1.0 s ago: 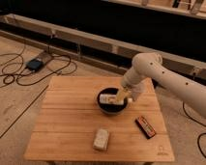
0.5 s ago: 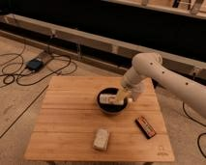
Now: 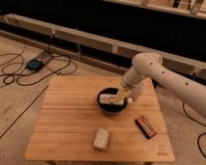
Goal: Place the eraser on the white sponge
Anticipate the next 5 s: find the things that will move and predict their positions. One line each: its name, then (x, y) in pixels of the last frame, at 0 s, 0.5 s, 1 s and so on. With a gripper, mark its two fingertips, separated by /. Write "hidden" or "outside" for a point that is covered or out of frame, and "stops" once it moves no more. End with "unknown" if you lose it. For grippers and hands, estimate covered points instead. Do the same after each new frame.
orange and black eraser: (145, 127) (145, 127) (145, 127) (145, 127) (145, 127) (145, 127) (145, 127) (145, 127) (145, 127) (144, 128) (138, 127)
robot's right gripper: (121, 88)/(116, 105) (121, 88)/(116, 105) (121, 88)/(116, 105) (130, 96)/(124, 114) (141, 108)/(132, 125) (145, 117)/(135, 134) (147, 121)/(138, 137) (149, 122)/(139, 138) (151, 124)/(140, 139) (148, 127)/(143, 135) (144, 128)/(143, 129)

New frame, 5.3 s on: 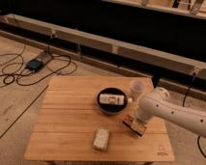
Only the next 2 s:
orange and black eraser: (135, 126) (118, 126) (107, 129) (102, 132) (100, 133)
robot's right gripper: (136, 126)/(136, 127) (120, 126)/(120, 127) (109, 129)/(109, 130) (104, 130)/(103, 136) (102, 125)/(101, 144)

